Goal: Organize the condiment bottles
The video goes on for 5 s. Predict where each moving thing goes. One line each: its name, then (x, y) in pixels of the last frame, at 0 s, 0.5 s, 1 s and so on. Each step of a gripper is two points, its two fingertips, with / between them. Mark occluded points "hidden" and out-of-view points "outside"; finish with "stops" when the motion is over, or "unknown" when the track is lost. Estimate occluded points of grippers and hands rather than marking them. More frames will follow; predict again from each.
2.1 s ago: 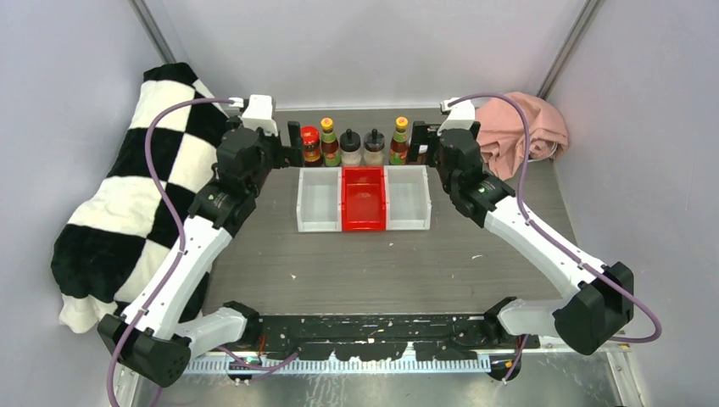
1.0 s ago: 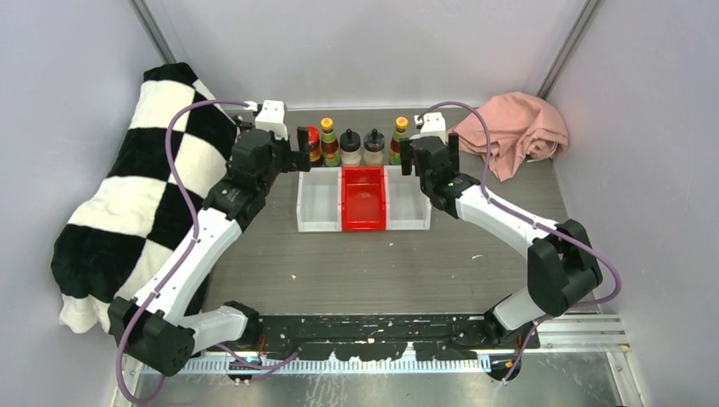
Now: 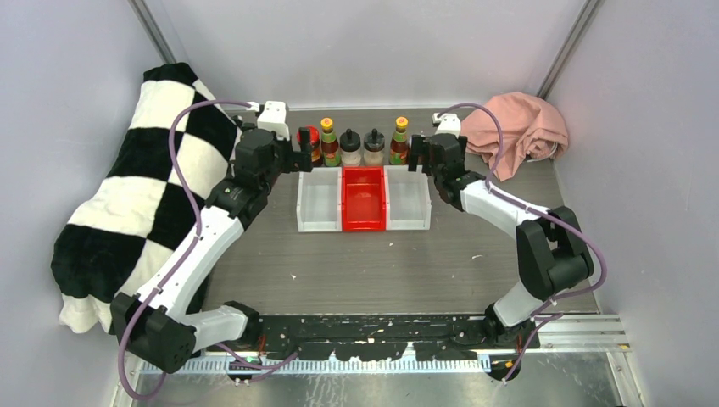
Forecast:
robot's right gripper: (416, 156)/(446, 157) (413, 160)/(442, 161) (409, 154)/(438, 155) (410, 150)/(438, 151) (409, 149)/(437, 150) (408, 147)/(436, 148) (410, 146)/(437, 148) (412, 146)/(439, 147) (417, 145)/(444, 147) (421, 143)/(448, 145) (422, 142)/(448, 145)

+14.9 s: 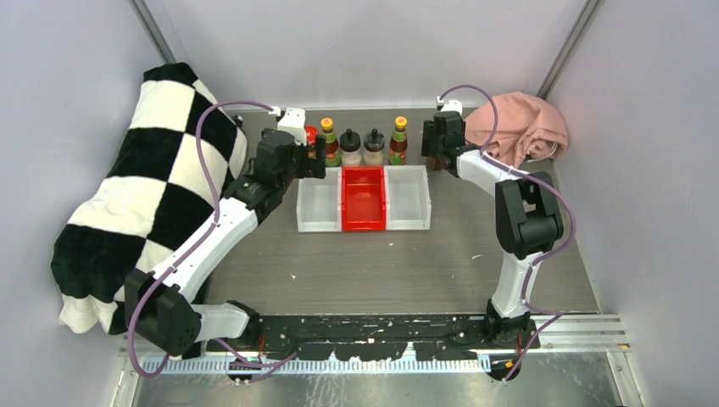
white-lidded brown sauce jar: (442, 154) (443, 153) (444, 152) (446, 151) (444, 155) (438, 162) (429, 167) (420, 172) (415, 175) (408, 178) (404, 180)
robot's right gripper: (429, 146)/(449, 146) (430, 145)/(450, 145) (431, 140)/(452, 140) (431, 135)/(452, 135) (428, 129)/(450, 129) (417, 140)/(440, 137) (408, 151)/(432, 147) (406, 165)/(429, 162) (401, 165)/(424, 162) (396, 169)/(418, 166) (390, 172)/(411, 168)

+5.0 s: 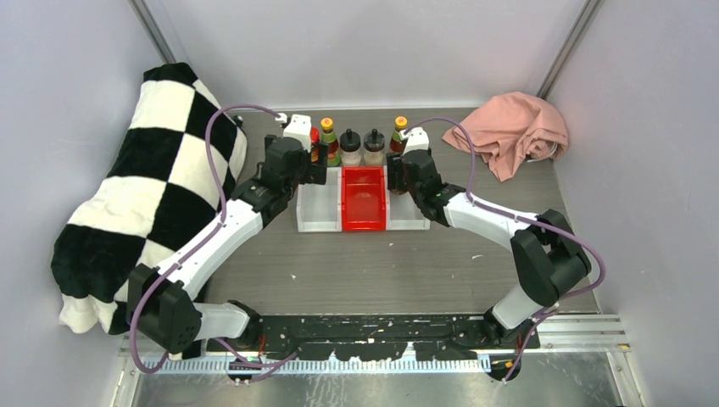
robot's right gripper: (390, 172)/(411, 168) (389, 173)/(409, 170) (386, 175)/(406, 170) (386, 177)/(406, 172) (383, 175)/(410, 170) (391, 165)/(419, 161) (406, 167)/(433, 166) (414, 165)/(441, 166) (414, 167)/(440, 167) (420, 171)/(430, 171) (423, 170)/(430, 170)

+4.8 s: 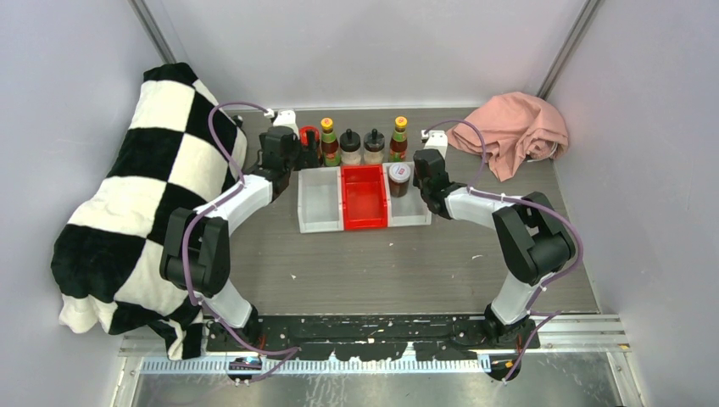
robot's left gripper: (283, 155)/(314, 153) (283, 155)/(313, 153) (283, 155)/(313, 153) (285, 154)/(316, 152) (290, 148)/(320, 147) (289, 142)/(319, 142) (289, 140)/(318, 140) (289, 141)/(318, 141) (290, 140)/(318, 139) (293, 141)/(318, 140) (296, 141)/(315, 140)
robot's right gripper: (422, 170)/(430, 171) (424, 171)/(429, 171) (417, 170)/(439, 172) (417, 167)/(441, 169) (420, 155)/(445, 158) stops

